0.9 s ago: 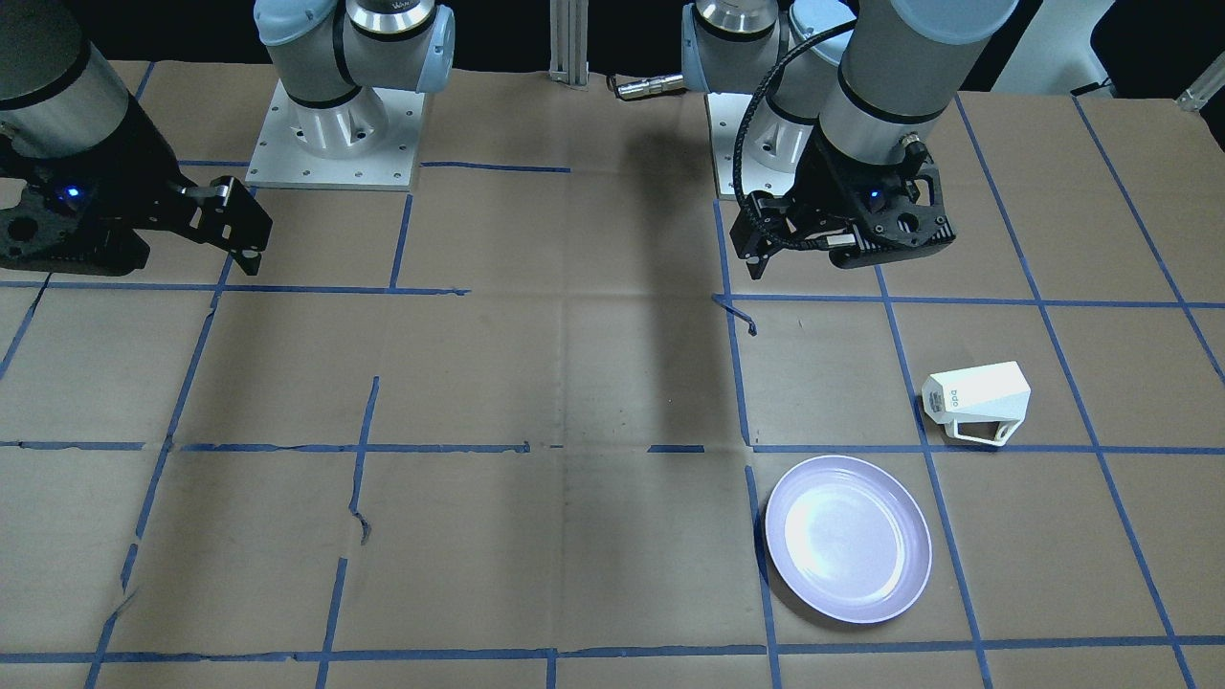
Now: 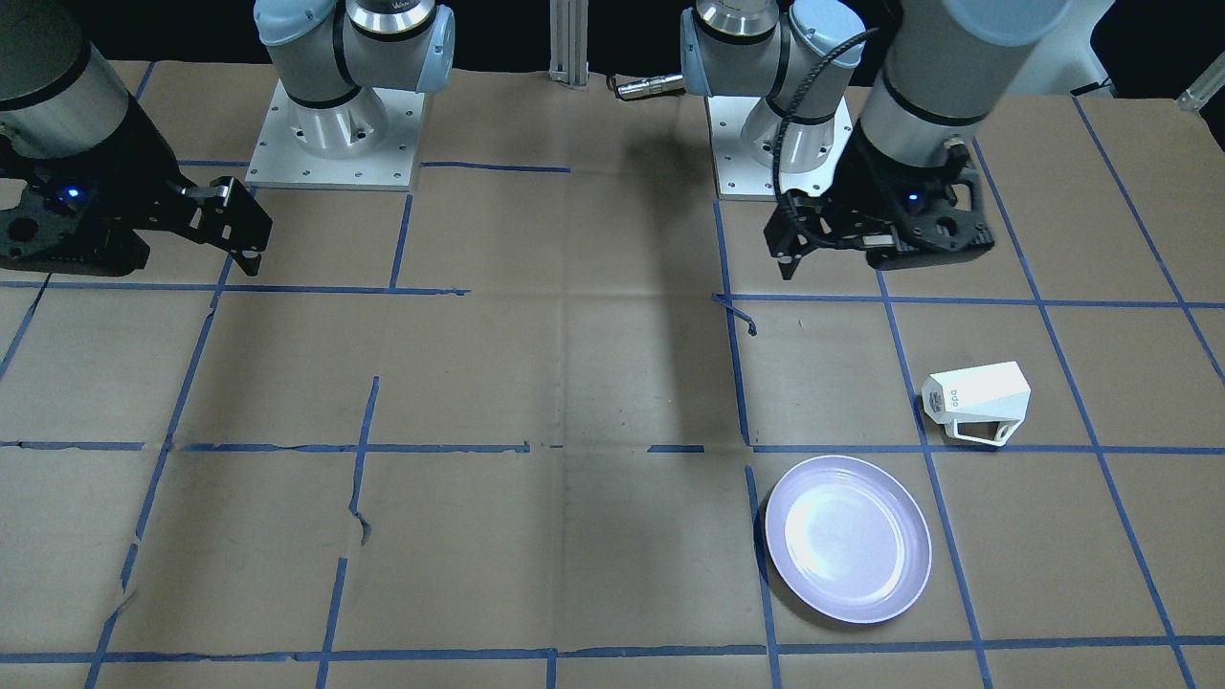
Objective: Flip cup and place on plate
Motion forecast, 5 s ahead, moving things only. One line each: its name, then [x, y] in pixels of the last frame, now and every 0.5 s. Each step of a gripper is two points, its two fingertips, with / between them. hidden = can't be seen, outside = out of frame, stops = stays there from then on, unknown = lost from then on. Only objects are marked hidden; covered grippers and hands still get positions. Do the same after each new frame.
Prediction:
white angular cup with handle: [978, 400] [978, 400] [978, 400] [978, 400] [978, 400] [978, 400] [982, 398] [992, 393] [1024, 372] [1095, 323] [1028, 388]
robot's left gripper: [874, 264]/[790, 275] [1066, 289]/[984, 290] [1193, 280]/[1118, 268] [1157, 319]/[1109, 300] [1070, 375]/[1060, 347] [1006, 396]/[1020, 365] [992, 402]/[1010, 376] [990, 390]/[994, 386] [1048, 354]/[1050, 351] [1102, 315]/[1104, 312] [1008, 385]/[1005, 385]

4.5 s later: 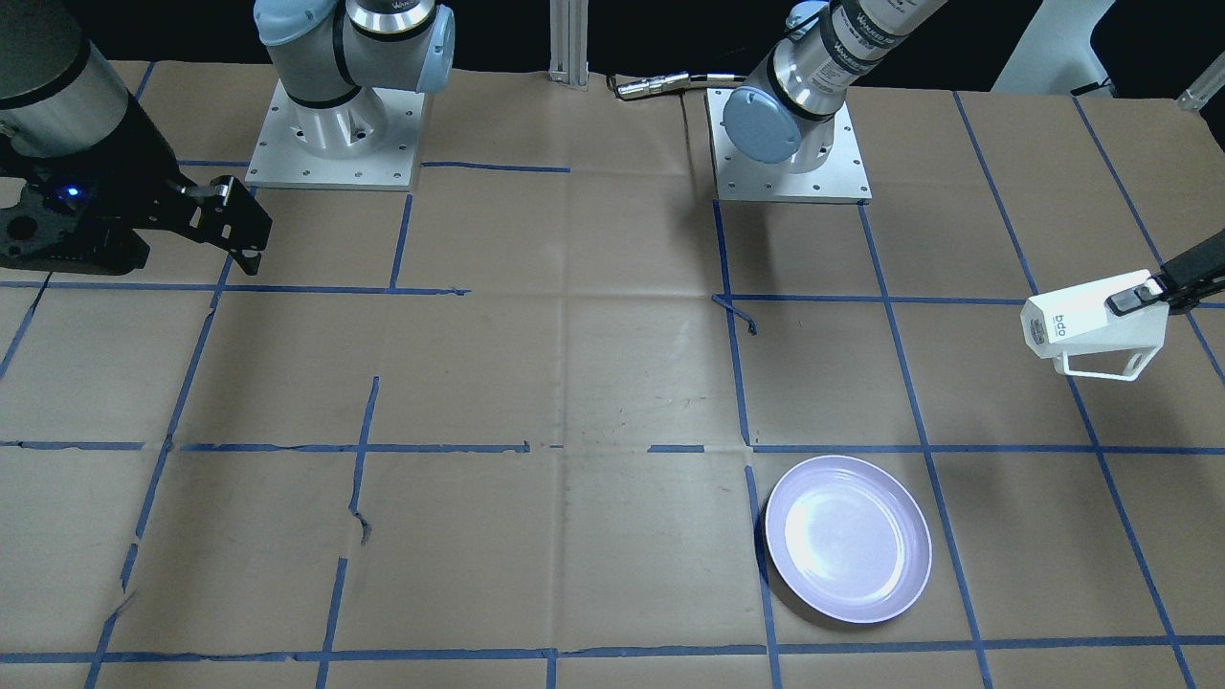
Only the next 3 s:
white angular cup with handle: [1095, 323] [1028, 388] [961, 453] [905, 505] [885, 514] [865, 522] [854, 526]
robot's left gripper: [1102, 315]/[1104, 312] [1008, 385]/[1005, 385] [904, 425]/[898, 425] [868, 498]/[862, 498] [835, 518]/[830, 518] [846, 513]/[815, 514] [885, 419]/[804, 421]

